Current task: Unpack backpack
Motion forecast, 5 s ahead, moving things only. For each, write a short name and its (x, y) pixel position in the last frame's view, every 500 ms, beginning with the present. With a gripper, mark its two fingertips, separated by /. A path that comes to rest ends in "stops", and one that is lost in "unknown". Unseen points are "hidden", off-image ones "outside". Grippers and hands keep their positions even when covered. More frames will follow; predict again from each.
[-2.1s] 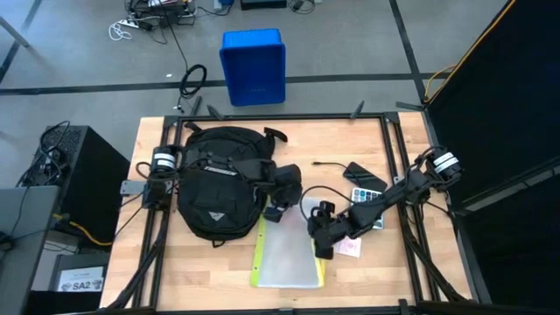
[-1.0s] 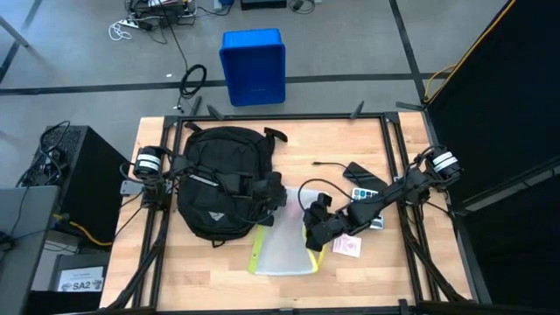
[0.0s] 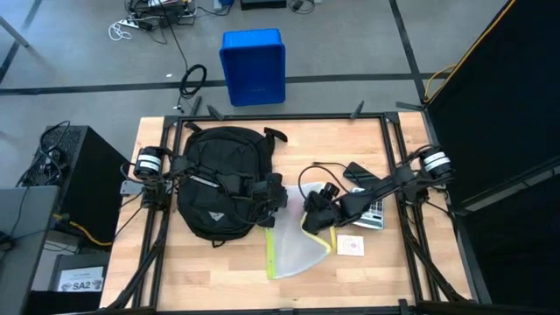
robot's right gripper: (306, 209)/(313, 198) (308, 213)/(312, 205) (319, 225)/(322, 217) (341, 205)/(346, 198) (338, 199)/(343, 192) (340, 202)/(346, 190) (338, 219)/(341, 210) (321, 223)/(324, 214) (308, 221)/(312, 207) (297, 219)/(302, 203) (296, 221)/(299, 207)

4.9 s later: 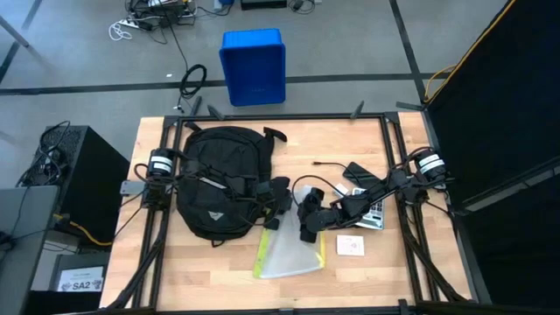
robot's right gripper: (295, 219)/(298, 205) (304, 234)/(307, 219) (316, 248)/(317, 232) (320, 255)/(320, 238) (323, 260)/(323, 244) (333, 258)/(333, 241) (348, 253)/(349, 236) (348, 254)/(351, 237) (349, 250)/(351, 238) (349, 251)/(351, 235) (348, 254)/(351, 233)

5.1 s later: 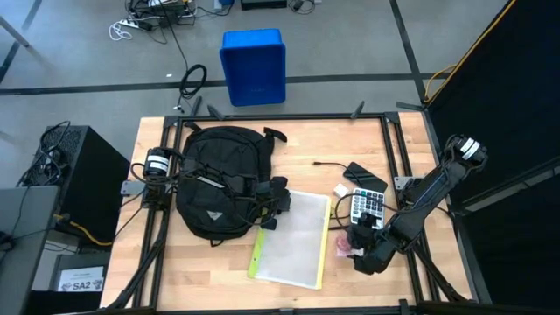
translucent zip pouch with yellow trim: (291, 238) (291, 238) (291, 238) (292, 239) (293, 240) (293, 241) (292, 241) (291, 241) (291, 241) (293, 234) (296, 223)
small round pink item: (344, 243) (344, 243) (344, 243) (344, 243) (344, 243) (343, 244) (340, 252) (337, 255) stops
pink and white card pack: (351, 245) (351, 245) (351, 245) (351, 245) (351, 245) hidden hidden (372, 249) stops
robot's left gripper: (287, 211)/(287, 211) (287, 211)/(287, 211) (287, 211)/(287, 211) (287, 211)/(287, 211) (289, 212)/(289, 212) (293, 213)/(293, 213) (294, 219)/(294, 219) (293, 219)/(293, 219) (293, 243)/(292, 245) (264, 261)/(262, 265) (258, 255)/(257, 258)
robot's right gripper: (348, 256)/(351, 234) (342, 251)/(345, 228) (340, 252)/(342, 230) (342, 250)/(345, 229) (343, 246)/(345, 231) (337, 252)/(338, 237) (332, 264)/(333, 248) (337, 266)/(337, 251) (333, 260)/(333, 245) stops

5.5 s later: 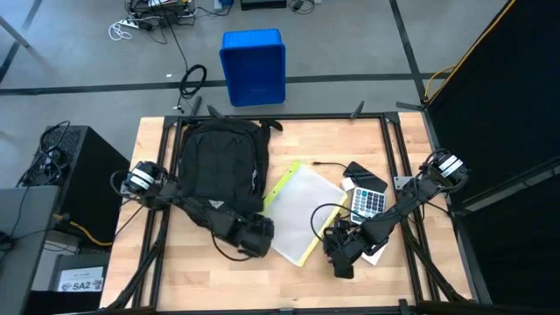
translucent zip pouch with yellow trim: (298, 213) (297, 213) (295, 213) (295, 212) (296, 211) (297, 211) (303, 211) (306, 213) (301, 223) stops
small round pink item: (333, 252) (327, 247) (320, 242) (311, 237) (307, 235) (308, 237) (310, 242) hidden hidden hidden (314, 229)
robot's left gripper: (268, 222)/(268, 225) (301, 251)/(301, 255) (304, 249)/(303, 264) (301, 240)/(301, 257) (296, 230)/(299, 246) (298, 231)/(301, 244) (299, 235)/(299, 235) (311, 235)/(311, 235) (315, 240)/(315, 240) stops
robot's right gripper: (330, 261)/(330, 246) (326, 255)/(326, 240) (317, 247)/(318, 232) (308, 242)/(309, 227) (306, 241)/(307, 226) (306, 242)/(307, 227) (318, 252)/(318, 236) (321, 248)/(322, 232) (308, 240)/(309, 224) (311, 244)/(312, 224) (328, 247)/(326, 229)

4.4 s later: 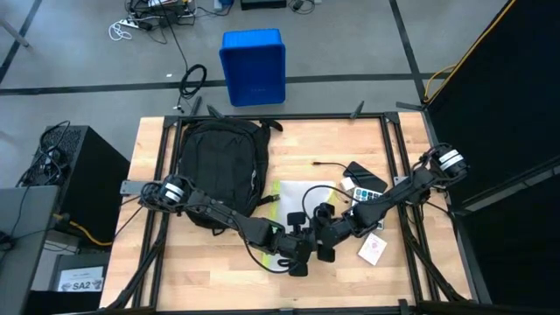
translucent zip pouch with yellow trim: (299, 225) (300, 223) (302, 222) (305, 220) (313, 218) (317, 222) (312, 219) (308, 216) stops
small round pink item: hidden (314, 229) (315, 228) (316, 226) (314, 222) (311, 222) (307, 215) (303, 210) stops
robot's left gripper: (314, 242)/(314, 242) (312, 243)/(312, 243) (312, 243)/(312, 243) (310, 243)/(310, 243) (306, 233)/(306, 233) (300, 222)/(300, 222) (295, 225)/(295, 225) (295, 226)/(295, 226) (280, 215)/(280, 215) stops
robot's right gripper: (309, 244)/(310, 225) (324, 243)/(323, 224) (330, 253)/(328, 237) (328, 232)/(328, 230) (324, 224)/(324, 224) (321, 226)/(321, 226) (322, 235)/(322, 235) (322, 232)/(322, 232) (330, 231)/(330, 231) (348, 217)/(349, 214) (350, 208)/(353, 203)

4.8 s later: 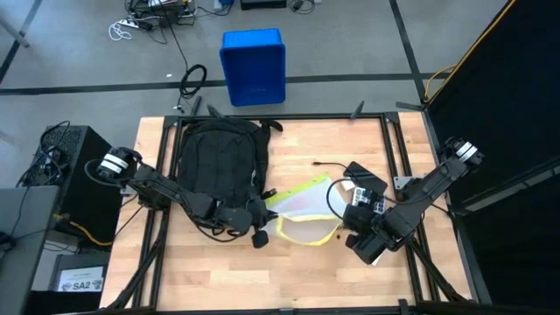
small white block: (347, 184) (347, 184) hidden (347, 184) (343, 184) (337, 185) (327, 204) (312, 241) (305, 224) (302, 220) (300, 220)
robot's right gripper: (348, 214)/(350, 209) (352, 193)/(355, 187) (343, 188)/(347, 180) (345, 188)/(353, 178) (345, 189)/(349, 182) (343, 184)/(347, 178) (326, 213)/(326, 205) (316, 251)/(314, 242) (308, 231)/(309, 220) (318, 247)/(315, 234) (348, 240)/(347, 231)

